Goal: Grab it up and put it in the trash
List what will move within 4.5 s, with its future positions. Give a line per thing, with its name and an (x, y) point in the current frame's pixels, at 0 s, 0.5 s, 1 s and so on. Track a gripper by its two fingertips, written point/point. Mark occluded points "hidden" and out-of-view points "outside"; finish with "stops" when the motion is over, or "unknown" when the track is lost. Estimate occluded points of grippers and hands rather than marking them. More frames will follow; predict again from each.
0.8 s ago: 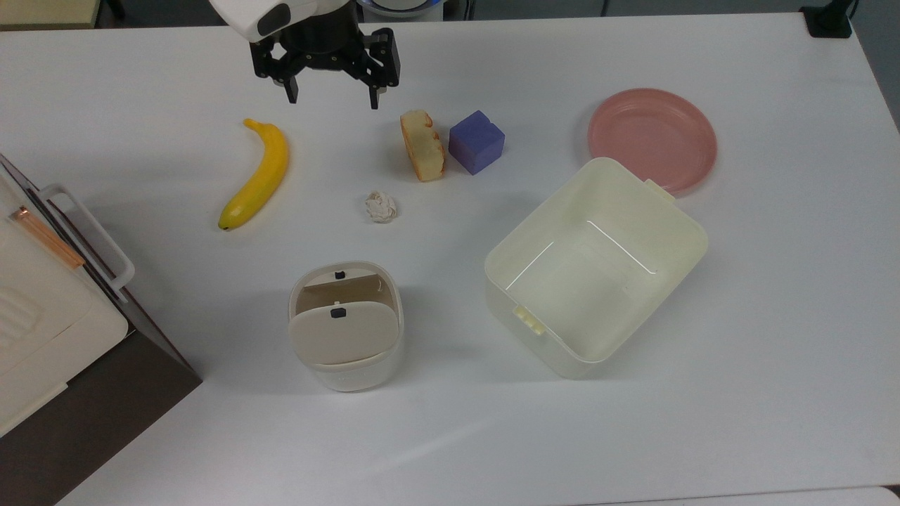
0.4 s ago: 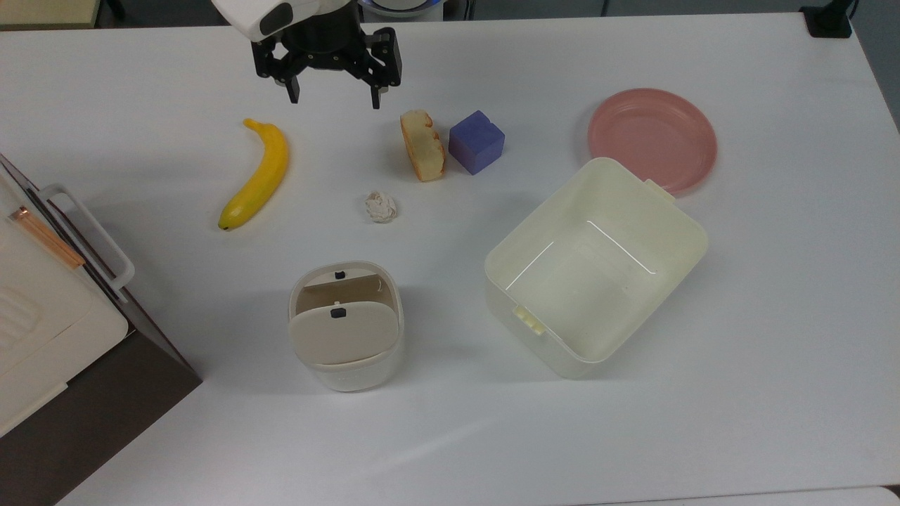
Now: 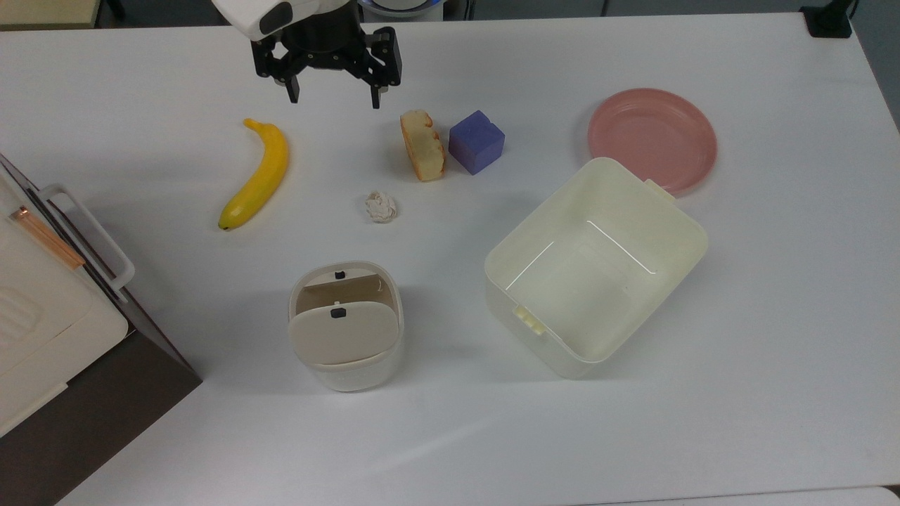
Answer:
crumpled white paper ball: (381, 207) (381, 207) (381, 207) (381, 207) (383, 207) (381, 209) (364, 214) (330, 278) hidden hidden
gripper: (299, 99)/(373, 103) (300, 99)/(374, 103) (351, 132)/(417, 130) (361, 173)/(414, 172) (365, 205)/(412, 204) (383, 210)/(393, 209) (362, 209)/(375, 208) (313, 263)/(341, 264) (301, 207)/(376, 213) (314, 75)/(388, 78)

